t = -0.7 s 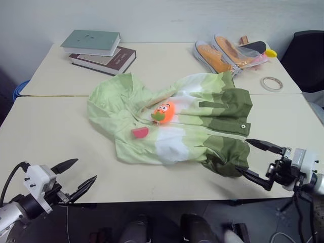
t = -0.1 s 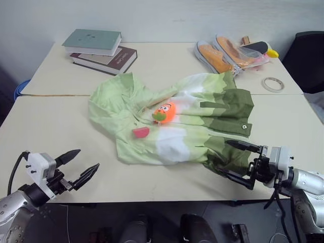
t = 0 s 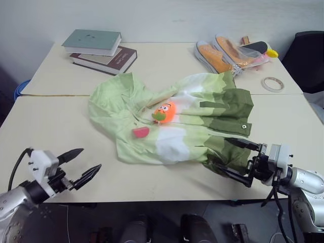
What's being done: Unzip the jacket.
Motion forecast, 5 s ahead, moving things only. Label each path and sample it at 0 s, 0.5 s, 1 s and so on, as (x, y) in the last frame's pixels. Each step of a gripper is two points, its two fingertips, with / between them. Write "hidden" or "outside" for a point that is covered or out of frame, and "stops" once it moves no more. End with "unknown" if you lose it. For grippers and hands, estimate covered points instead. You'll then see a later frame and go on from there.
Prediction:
green and white hooded jacket: (171, 120) (171, 120) (171, 120) (171, 120) (171, 120) (172, 120) (169, 132) (165, 149) stops
pink wedge block: (141, 132) (103, 134) (64, 136) (36, 151) (36, 168) (43, 167) (45, 166) stops
orange plush zipper charm: (164, 112) (164, 112) (164, 112) (164, 112) (164, 112) (166, 111) (165, 125) (162, 144) (162, 144) (160, 143) (189, 134)
left gripper: (84, 149)/(102, 164) (70, 143)/(83, 152) (57, 138)/(65, 139) (35, 136)/(51, 134) (67, 130)/(84, 143) (118, 131)/(123, 145) (132, 161)/(134, 169) (129, 189)/(131, 200) (120, 163)/(122, 191) (136, 146)/(141, 169) (133, 148)/(138, 171)
right gripper: (224, 138)/(213, 164) (209, 135)/(199, 162) (194, 132)/(186, 161) (181, 121)/(173, 150) (174, 118)/(168, 144) (185, 131)/(181, 154) (203, 153)/(202, 167) (215, 169)/(220, 179) (211, 147)/(214, 170) (168, 134)/(158, 145) (194, 129)/(188, 135)

